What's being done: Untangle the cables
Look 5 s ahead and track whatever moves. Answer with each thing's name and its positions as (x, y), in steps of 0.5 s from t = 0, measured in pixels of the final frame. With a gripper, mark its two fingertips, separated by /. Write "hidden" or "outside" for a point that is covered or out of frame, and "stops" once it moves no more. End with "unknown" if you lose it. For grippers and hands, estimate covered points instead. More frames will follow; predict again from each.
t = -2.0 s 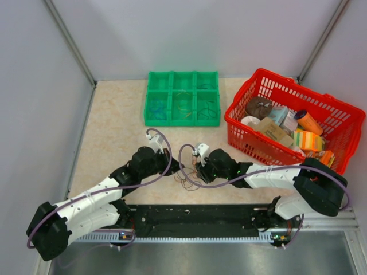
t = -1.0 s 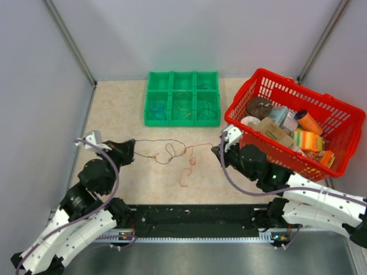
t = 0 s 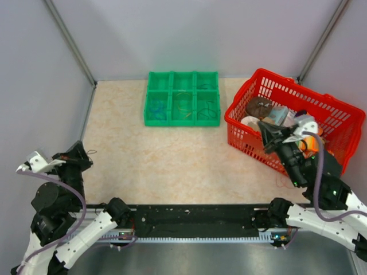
thin black cable: (89, 153) (143, 138) (147, 143) (148, 143) (149, 143) (149, 144) (150, 144) (150, 145) (150, 146) (151, 149) (151, 152)
thin orange cable: (282, 178) (193, 153) (218, 168) (218, 173) (216, 176) (212, 179) (207, 182) (197, 166) (186, 144) (183, 114) (179, 96)
robot's left gripper: (79, 141)/(79, 141) (122, 136)/(122, 136) (138, 145)/(138, 145) (142, 149)/(142, 149) (143, 150)/(143, 150) (145, 150)/(145, 150) (144, 151)/(144, 151) (144, 151)/(144, 151) (143, 154)/(143, 154) (145, 160)/(145, 160) (146, 165)/(146, 165)
robot's right gripper: (258, 121)/(259, 121) (219, 140)/(219, 140) (204, 148)/(204, 148) (220, 170)/(220, 170) (222, 178)/(236, 176) (214, 178)/(232, 175) (203, 177)/(217, 171) (213, 174)/(213, 174) (189, 131)/(189, 131) (184, 69)/(185, 69) (181, 72)/(181, 72)

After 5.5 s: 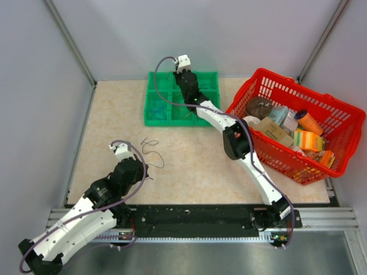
thin black cable: (152, 155) (157, 158) (162, 161) (167, 162) (163, 160) (158, 158) (156, 161) (164, 157) (173, 154) (180, 165) (182, 173)
robot's left gripper: (146, 166)/(146, 166) (148, 166)/(148, 166) (160, 166)/(160, 166) (169, 169)/(169, 169) (155, 150)/(156, 150) (150, 145)/(161, 141) (151, 151)/(161, 147) (160, 147)/(160, 147) (167, 137)/(167, 137) (179, 162)/(179, 162) (182, 169)/(191, 169)
robot's right gripper: (179, 69)/(179, 69) (173, 77)/(183, 74) (182, 85)/(200, 78) (188, 163)/(198, 152) (183, 159)/(192, 147) (190, 165)/(198, 153) (194, 166)/(202, 153) (196, 166)/(205, 154) (200, 165)/(210, 152) (201, 164)/(211, 151) (203, 163)/(213, 150)

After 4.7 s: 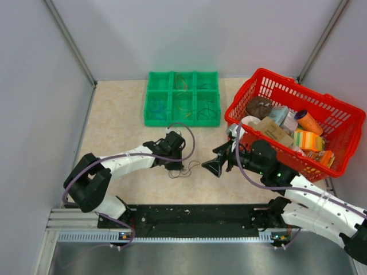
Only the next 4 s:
thin black cable: (183, 171) (182, 174) (182, 174) (181, 175) (181, 173) (191, 149) (200, 127) (207, 112) (207, 111)
robot's left gripper: (181, 169)/(182, 169) (177, 168)/(195, 170) (182, 169)/(198, 175) (187, 171)/(192, 173) (189, 168)/(189, 168) (197, 119)/(197, 119) (203, 97)/(203, 97) (207, 101)/(207, 101) (201, 104)/(208, 103)
robot's right gripper: (202, 164)/(212, 151) (203, 164)/(214, 151) (206, 164)/(217, 151) (209, 165)/(221, 152) (220, 157)/(234, 144) (235, 149)/(251, 138) (241, 147)/(259, 137) stops

